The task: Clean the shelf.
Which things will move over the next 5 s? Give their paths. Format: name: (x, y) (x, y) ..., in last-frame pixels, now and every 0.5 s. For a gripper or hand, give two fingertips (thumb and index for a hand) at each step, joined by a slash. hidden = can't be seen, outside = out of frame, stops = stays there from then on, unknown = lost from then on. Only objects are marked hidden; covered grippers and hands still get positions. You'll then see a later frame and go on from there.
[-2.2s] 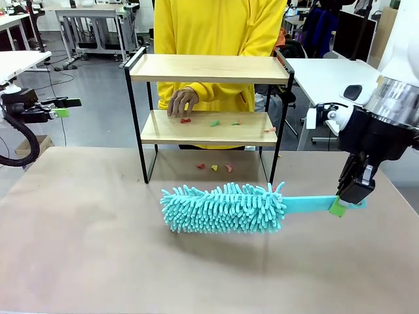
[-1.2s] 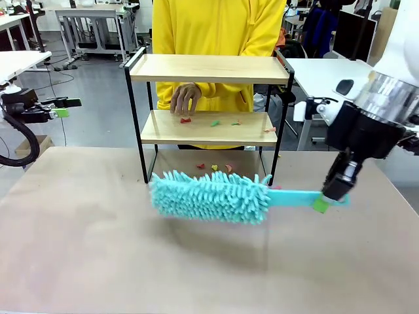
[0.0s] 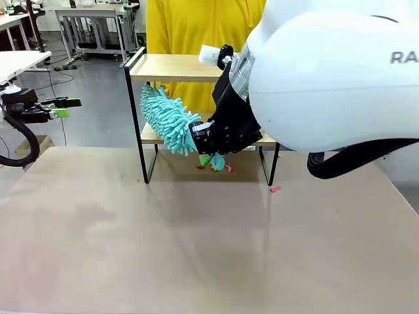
turquoise microfiber duster: (179, 126) (177, 117) (169, 113) (168, 118) (174, 121) (214, 125) (270, 130) (274, 137) (269, 157) (263, 177) (304, 243)
robot's right gripper: (209, 162)/(203, 162) (202, 154)/(196, 154) (174, 141)/(168, 140) (165, 154)/(160, 154) (166, 155)/(161, 154) (217, 162)/(212, 161) (286, 173)/(280, 171) (285, 177)/(279, 176) (292, 164)/(286, 164) (342, 200)/(339, 203) (413, 250)/(414, 254)

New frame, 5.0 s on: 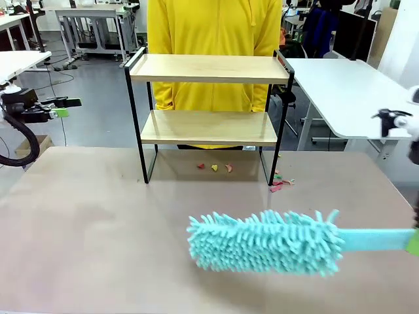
turquoise microfiber duster: (304, 243) (340, 257) (340, 258) (340, 260) (340, 261) (340, 262) (340, 262) (340, 262) (340, 262) (338, 258) (320, 246)
robot's right gripper: (413, 250)/(414, 254) outside outside outside outside outside outside outside outside outside outside

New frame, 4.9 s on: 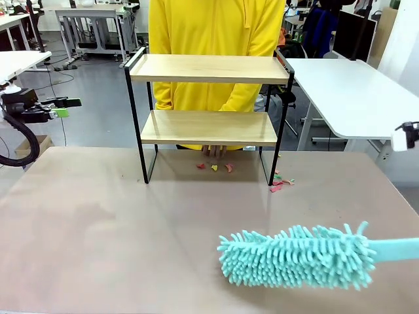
turquoise microfiber duster: (335, 255) (261, 209) (214, 183) (199, 181) (180, 179) (169, 173) (165, 170) (165, 171) (191, 172) (221, 174) (238, 172)
robot's right gripper: outside (315, 216)/(311, 217) (243, 208)/(237, 207) (244, 208)/(239, 208) (175, 209)/(169, 207) (171, 197)/(166, 197) (158, 199)/(153, 198) (158, 202)/(153, 201) (177, 203)/(172, 202) (234, 212)/(229, 211) (263, 210)/(258, 209)

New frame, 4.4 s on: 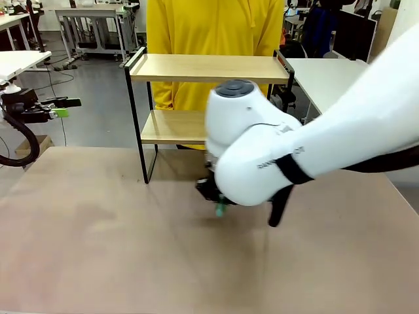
turquoise microfiber duster: (217, 174) (235, 173) (252, 171) (270, 170) (253, 190) (285, 201) (318, 213) (318, 212) (311, 203) (301, 190) (290, 177)
robot's left gripper: (69, 113)/(81, 102) (69, 113)/(81, 102) (69, 113)/(81, 102) (69, 113)/(81, 102) (69, 113)/(81, 102) (69, 113)/(81, 102) (69, 113)/(81, 102) (69, 113)/(81, 102) (75, 117)/(86, 106) (89, 143)/(97, 129) (128, 163)/(130, 144)
robot's right gripper: (221, 210)/(217, 209) (263, 209)/(258, 207) (266, 208)/(261, 207) (297, 194)/(292, 194) (323, 207)/(320, 210) outside outside outside (403, 186)/(406, 189) (354, 167)/(356, 170) (365, 171)/(368, 175)

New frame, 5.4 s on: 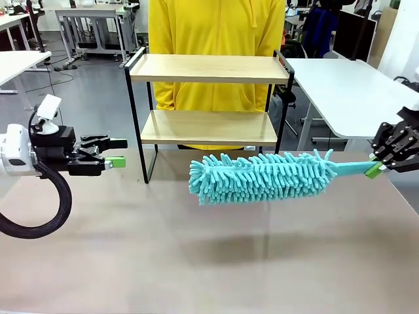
turquoise microfiber duster: (285, 175) (286, 175) (286, 175) (287, 175) (288, 175) (289, 175) (289, 175) (289, 175) (290, 175) (290, 177) (285, 160)
robot's left gripper: (127, 162)/(129, 144) (144, 172)/(149, 151) (171, 181)/(178, 160) (198, 187)/(200, 165) (222, 182)/(223, 160) (239, 184)/(239, 168) (242, 182)/(242, 172) (244, 181)/(244, 177) stops
robot's right gripper: (364, 172)/(367, 176) (364, 172)/(367, 176) (364, 172)/(367, 176) (364, 172)/(367, 176) (365, 172)/(368, 176) (367, 172)/(370, 175) (368, 172)/(371, 175) (368, 172)/(371, 175) (364, 160)/(383, 182) (385, 140)/(406, 162) outside

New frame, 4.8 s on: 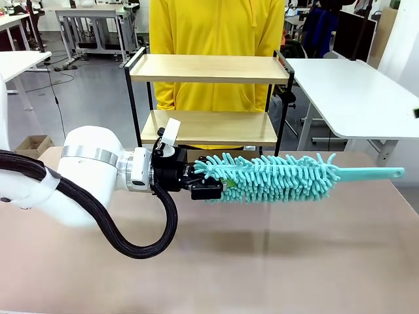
turquoise microfiber duster: (290, 177) (279, 135) (267, 93) (206, 50) (69, 8) (26, 44) (41, 93) (47, 107) stops
hand on the left: outside outside outside outside outside outside outside outside (138, 136)/(133, 143) (81, 85)/(90, 99) (80, 87)/(90, 99)
robot's left gripper: (243, 182)/(243, 178) (243, 182)/(243, 178) (238, 147)/(238, 143) (185, 43)/(183, 41) (42, 3)/(36, 3) (1, 46)/outside (34, 100)/(28, 101) (43, 110)/(37, 110) stops
robot's right gripper: (418, 114)/outside outside stops

